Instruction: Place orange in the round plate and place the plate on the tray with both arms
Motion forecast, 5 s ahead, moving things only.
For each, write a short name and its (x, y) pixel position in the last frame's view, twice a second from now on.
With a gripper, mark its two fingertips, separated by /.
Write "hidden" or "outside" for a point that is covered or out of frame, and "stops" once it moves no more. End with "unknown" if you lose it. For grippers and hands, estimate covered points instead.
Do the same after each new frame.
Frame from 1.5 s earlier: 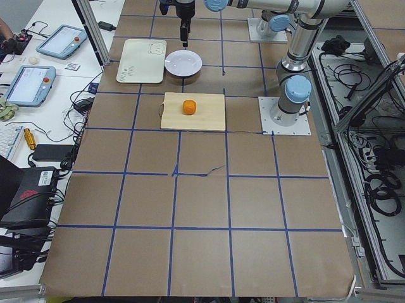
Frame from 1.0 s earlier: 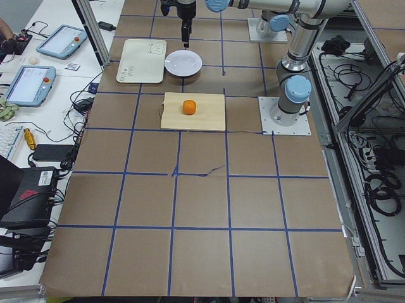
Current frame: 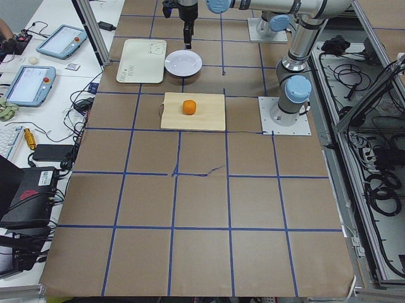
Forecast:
orange: (189, 107) (189, 107) (189, 107) (189, 107) (189, 107) (189, 107) (190, 108) (190, 106) (184, 87) (178, 68) (178, 56)
robot's left gripper: (190, 50)/(192, 37) (193, 51)/(195, 39) (193, 53)/(195, 41) (192, 68)/(193, 55) (192, 99)/(192, 85) (193, 113)/(192, 99) (190, 114)/(188, 100) (189, 114)/(188, 103) (179, 105)/(177, 95) (172, 74)/(170, 63) (178, 60)/(175, 50)

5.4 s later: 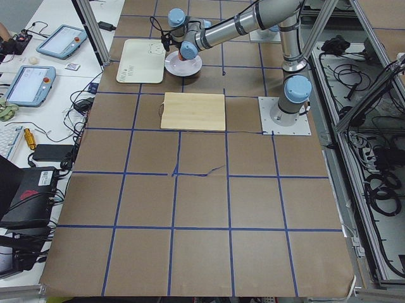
orange: (184, 55) (185, 61) (184, 64) stops
robot's left gripper: (184, 60)/(181, 51) (179, 59)/(175, 45) (170, 64)/(167, 49) (169, 73)/(167, 58) (183, 73)/(179, 61) (186, 69)/(183, 57) (188, 66)/(187, 53) (190, 66)/(190, 52) (192, 68)/(192, 55) stops
robot's right gripper: outside outside outside (183, 8)/(184, 1) (183, 29)/(184, 25) (183, 41)/(185, 39) (184, 50)/(187, 48) (185, 56)/(188, 53) stops

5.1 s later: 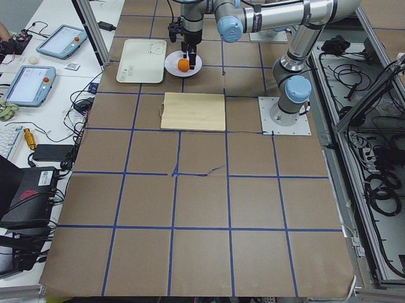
orange: (184, 65) (182, 66) (180, 66) (178, 66) (173, 63) (171, 60) (168, 57) (159, 53) (150, 49) (142, 55) (139, 59)
round white plate: (183, 64) (182, 64) (180, 63) (178, 61) (174, 57) (172, 53) (170, 49) (161, 45) (152, 41) (144, 48) (140, 54)
robot's right gripper: (185, 58)/(188, 56) (186, 58)/(187, 57) (185, 56)/(186, 56) (182, 53)/(183, 53) (179, 49)/(179, 49) (176, 44)/(176, 44) (174, 40)/(174, 40) (172, 37)/(172, 37) (158, 32)/(158, 32) (142, 37)/(142, 38) (146, 45)/(147, 45)

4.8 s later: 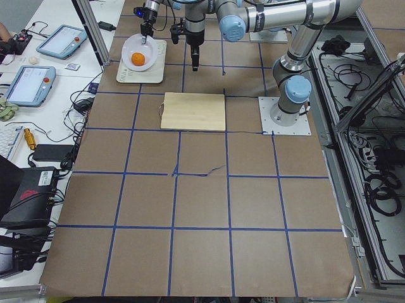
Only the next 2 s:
robot's right gripper: (144, 43)/(145, 43) (148, 45)/(150, 46) (145, 30)/(151, 29) (163, 6)/outside outside

